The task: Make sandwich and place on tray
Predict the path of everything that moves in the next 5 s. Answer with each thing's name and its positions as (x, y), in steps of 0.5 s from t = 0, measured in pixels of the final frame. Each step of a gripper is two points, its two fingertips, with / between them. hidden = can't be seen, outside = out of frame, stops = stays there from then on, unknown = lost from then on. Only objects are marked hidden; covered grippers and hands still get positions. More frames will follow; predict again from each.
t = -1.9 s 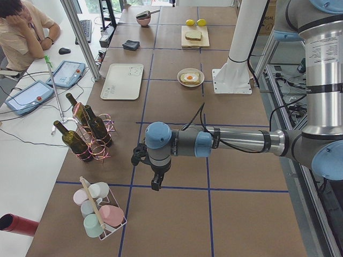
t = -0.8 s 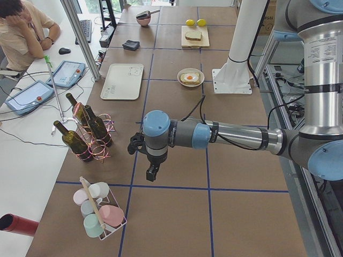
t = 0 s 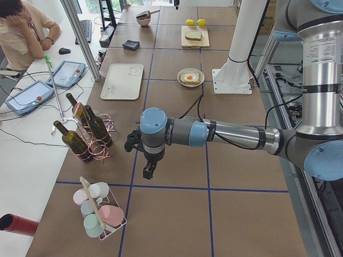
plain bread slice: (193, 35) (193, 35) (193, 35) (193, 35) (193, 35) (193, 35) (193, 35) (193, 36) (193, 37) (190, 41) (188, 50)
robot's right gripper: (178, 11)/(176, 8) (185, 23)/(184, 20) (189, 29)/(188, 27) (191, 33)/(190, 31) (193, 34)/(192, 32) (193, 34)/(193, 32) (194, 34)/(193, 33) (193, 34)/(193, 34) (193, 34)/(193, 34) (191, 36)/(191, 36) (187, 46)/(187, 46)

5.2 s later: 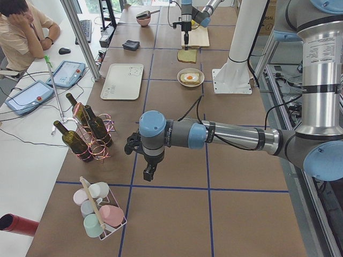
plain bread slice: (187, 56) (188, 63) (189, 70) (189, 74) stops
robot's left gripper: (151, 178)/(159, 160) (151, 179)/(159, 162) (151, 179)/(159, 162) (151, 179)/(159, 161) (150, 178)/(158, 161) (138, 169)/(148, 152) (132, 149)/(144, 134) (148, 123)/(156, 109) (170, 103)/(175, 90) (186, 92)/(187, 80) (189, 89)/(189, 82)
robot's right gripper: (187, 52)/(187, 52) (190, 65)/(190, 65) (190, 69)/(190, 68) (190, 71)/(190, 70) (188, 69)/(187, 67) (175, 58)/(174, 54) (165, 38)/(162, 33) (166, 18)/(163, 13) (174, 7)/(172, 2) (176, 6)/(174, 2) (176, 5)/(174, 2)

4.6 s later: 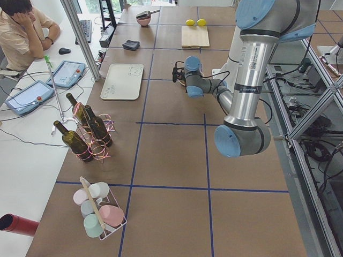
plain bread slice: (189, 74) (189, 74) (189, 74) (189, 74) (187, 73) (183, 70) (161, 68) (140, 67) (129, 68) (126, 71) (123, 73)
white plate with egg toast: (191, 78) (191, 78) (191, 78) (191, 78) (189, 76) (184, 73) (163, 71) (141, 70) (130, 71) (128, 74) (125, 78)
robot's left gripper: (187, 91)/(188, 79) (189, 89)/(189, 83) (190, 89)/(190, 85) (192, 88)/(192, 86) (193, 86)/(193, 86) (184, 83)/(184, 82) (165, 80)/(165, 79) (142, 81)/(142, 80) (128, 82)/(129, 82) (125, 85)/(125, 85) (123, 87)/(125, 78)

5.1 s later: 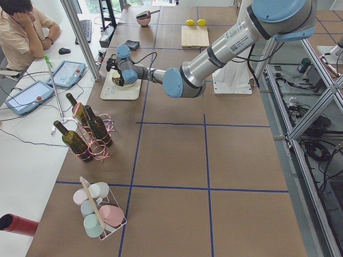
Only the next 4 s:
robot's left gripper: (123, 86)/(126, 76) (134, 89)/(137, 78) (140, 103)/(147, 92) (143, 148)/(152, 135) (166, 178)/(171, 160) (173, 188)/(176, 168) stops

